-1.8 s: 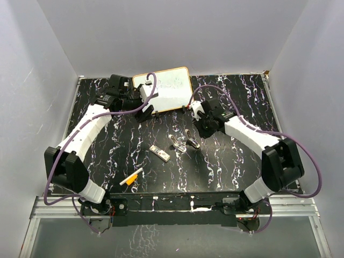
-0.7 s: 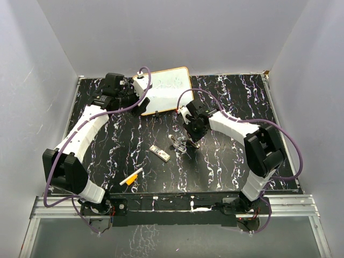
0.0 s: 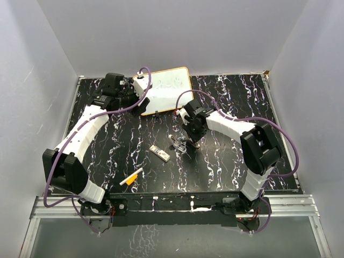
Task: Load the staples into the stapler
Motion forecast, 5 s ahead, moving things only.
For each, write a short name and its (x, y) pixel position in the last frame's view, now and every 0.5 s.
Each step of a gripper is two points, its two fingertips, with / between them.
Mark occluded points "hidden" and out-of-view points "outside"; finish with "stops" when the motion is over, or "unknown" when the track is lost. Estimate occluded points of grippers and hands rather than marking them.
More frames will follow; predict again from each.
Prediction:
robot's left gripper: (137, 99)/(146, 110) (137, 99)/(146, 110) (137, 99)/(146, 110) (136, 99)/(145, 110) (136, 99)/(145, 110) (136, 99)/(145, 111) (136, 100)/(145, 111) (136, 100)/(145, 111) (136, 99)/(144, 111) (140, 103)/(148, 114) (144, 106)/(152, 117)

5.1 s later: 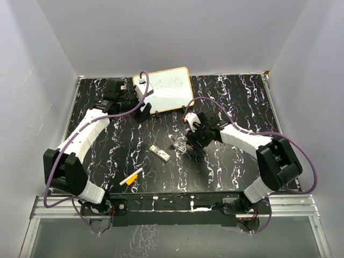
robot's left gripper: (145, 105)/(152, 116) (146, 107)/(153, 118) (152, 110)/(157, 120) (179, 129)/(181, 138) (183, 136)/(185, 143) (187, 137)/(188, 140) (193, 139)/(194, 142) (191, 135)/(192, 139) (173, 119)/(175, 125) (162, 122)/(165, 129) (161, 120)/(164, 126)
robot's right gripper: (195, 148)/(201, 141) (194, 144)/(200, 138) (200, 140)/(204, 136) (203, 135)/(206, 133) (201, 139)/(203, 138) (201, 139)/(203, 139) (200, 139)/(202, 138) (205, 134)/(208, 133) (201, 133)/(206, 130) (199, 136)/(203, 134) (199, 136)/(200, 135)

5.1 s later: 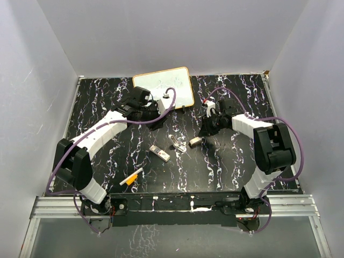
beige and black mini stapler: (196, 142) (194, 150) (193, 147) (193, 147) (193, 147) (193, 148) (194, 148) (194, 149) hidden hidden hidden
robot's left gripper: (161, 120)/(163, 126) (159, 120)/(162, 126) (157, 121)/(160, 127) (151, 118)/(155, 124) (150, 117)/(154, 123) (150, 117)/(154, 123) stops
robot's right gripper: (199, 136)/(200, 135) (200, 140)/(201, 139) (199, 137)/(206, 131) (195, 146)/(200, 136) (193, 149)/(196, 140) (198, 149)/(199, 144) (194, 153)/(198, 142) (195, 147)/(197, 141) (201, 133)/(204, 128) (197, 139)/(202, 131) (194, 145)/(199, 135)

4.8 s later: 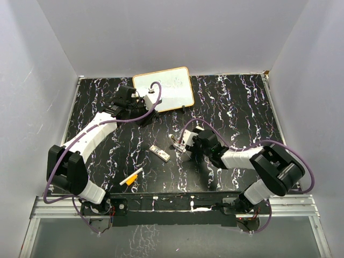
beige and black mini stapler: hidden (200, 134) (200, 133) (201, 133) (203, 131) (203, 131) (203, 131) (202, 136) (201, 142) (200, 147) (200, 147)
robot's left gripper: (149, 116)/(152, 122) (148, 115)/(152, 121) (148, 115)/(152, 120) (148, 115)/(152, 121) (148, 116)/(152, 121) (148, 116)/(152, 121) (148, 116)/(152, 122) (148, 116)/(152, 122) (148, 116)/(152, 122) (148, 116)/(152, 122) (154, 121)/(157, 127)
robot's right gripper: (195, 143)/(200, 133) (198, 136)/(205, 126) (197, 132)/(205, 125) (198, 134)/(203, 129) (198, 131)/(203, 127) (198, 131)/(203, 127) (199, 129)/(202, 127) (201, 134)/(203, 132) (199, 140)/(202, 135) (198, 148)/(201, 142) (194, 146)/(199, 134)

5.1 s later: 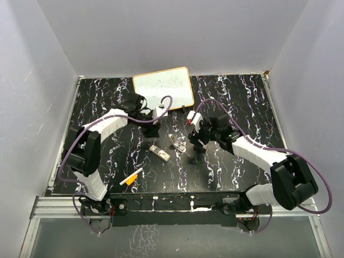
white mini stapler: (177, 144) (177, 144) (177, 143) (176, 143) (172, 143) stops
robot's left gripper: (158, 129)/(159, 136) (169, 129)/(167, 139) (174, 135)/(171, 142) (172, 138)/(170, 142) (166, 135)/(165, 139) (164, 134)/(163, 138) (164, 135)/(164, 139) (172, 136)/(171, 140) (175, 138)/(175, 142) (175, 133)/(175, 144) (166, 131)/(167, 136)
robot's right gripper: (190, 141)/(196, 130) (188, 143)/(193, 137) (189, 142)/(195, 136) (189, 143)/(194, 137) (183, 148)/(186, 143) (177, 145)/(180, 142) (176, 144)/(178, 142) (176, 142)/(177, 141) (177, 141)/(177, 140) (179, 135)/(181, 133) (175, 134)/(178, 131)

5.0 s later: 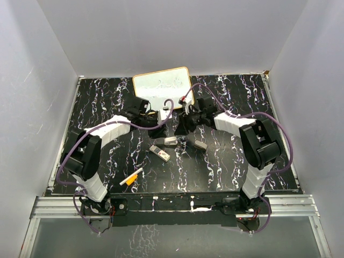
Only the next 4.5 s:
robot's left gripper: (166, 131)/(167, 136) (168, 133)/(169, 136) (169, 137)/(170, 141) (170, 138)/(171, 142) (170, 140)/(171, 143) (171, 140)/(171, 143) (172, 134)/(173, 142) (139, 104)/(152, 118) (97, 95)/(120, 99) (85, 100)/(110, 101)
robot's right gripper: (174, 134)/(178, 130) (174, 139)/(176, 137) (174, 139)/(176, 138) (174, 138)/(174, 137) (174, 138)/(174, 137) (174, 134)/(177, 131) (184, 128)/(190, 122) (210, 113)/(227, 104) (215, 98)/(236, 92) (234, 91)/(258, 86)

